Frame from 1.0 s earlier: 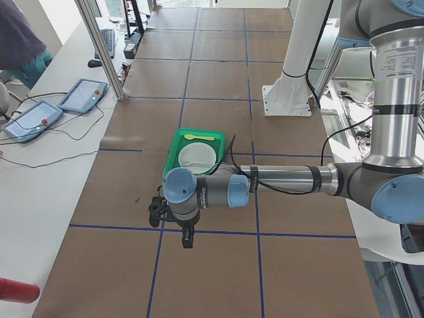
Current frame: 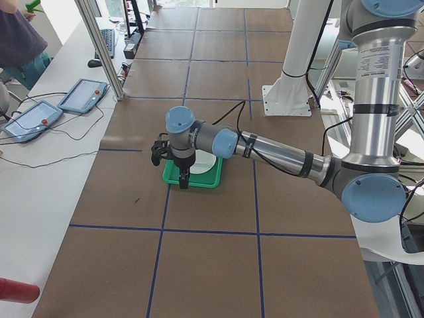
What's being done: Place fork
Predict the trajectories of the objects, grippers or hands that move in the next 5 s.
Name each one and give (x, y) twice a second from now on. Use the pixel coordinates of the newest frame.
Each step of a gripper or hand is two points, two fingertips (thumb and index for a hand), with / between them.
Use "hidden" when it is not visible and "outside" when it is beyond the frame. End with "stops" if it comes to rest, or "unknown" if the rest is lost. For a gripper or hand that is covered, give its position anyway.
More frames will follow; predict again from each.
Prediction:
pale green plastic fork: (196, 163) (196, 163) (196, 163) (196, 163) (196, 163) (196, 163) (196, 163) (196, 164) (195, 169) (193, 174) (191, 179)
robot gripper: (184, 189)/(184, 185) (187, 183)/(187, 179) (191, 176)/(191, 173) (194, 170)/(194, 167) (193, 170)/(194, 166) (193, 167)/(194, 165) (193, 164)/(195, 163) (193, 165)/(194, 164) (191, 170)/(191, 168) (187, 177)/(188, 174) (181, 185)/(182, 181)
human hand on the left: outside outside outside outside outside outside (38, 5)/(41, 7) outside outside outside (46, 14)/(52, 19)
human hand on the right: (30, 11)/(35, 15) (30, 9)/(34, 13) (29, 8)/(33, 12) (28, 6)/(32, 11) (24, 7)/(27, 10) outside outside outside outside outside (32, 5)/(36, 9)

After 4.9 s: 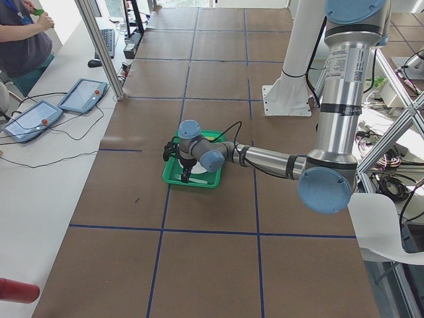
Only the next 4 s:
robot gripper: (184, 183)/(185, 180) (168, 193)/(167, 190) (169, 208)/(167, 205) (179, 227)/(177, 223) (187, 242)/(185, 238) stops
human hand on the left: (46, 14)/(52, 20) (48, 12)/(54, 17) (51, 9)/(56, 14) (54, 6)/(59, 11) (55, 4)/(59, 9) (44, 10)/(48, 15) (33, 16)/(36, 21) outside outside
human hand on the right: (32, 5)/(35, 9) (35, 6)/(38, 10) outside outside outside outside (37, 4)/(40, 7) (44, 11)/(48, 14) (50, 18)/(56, 21)

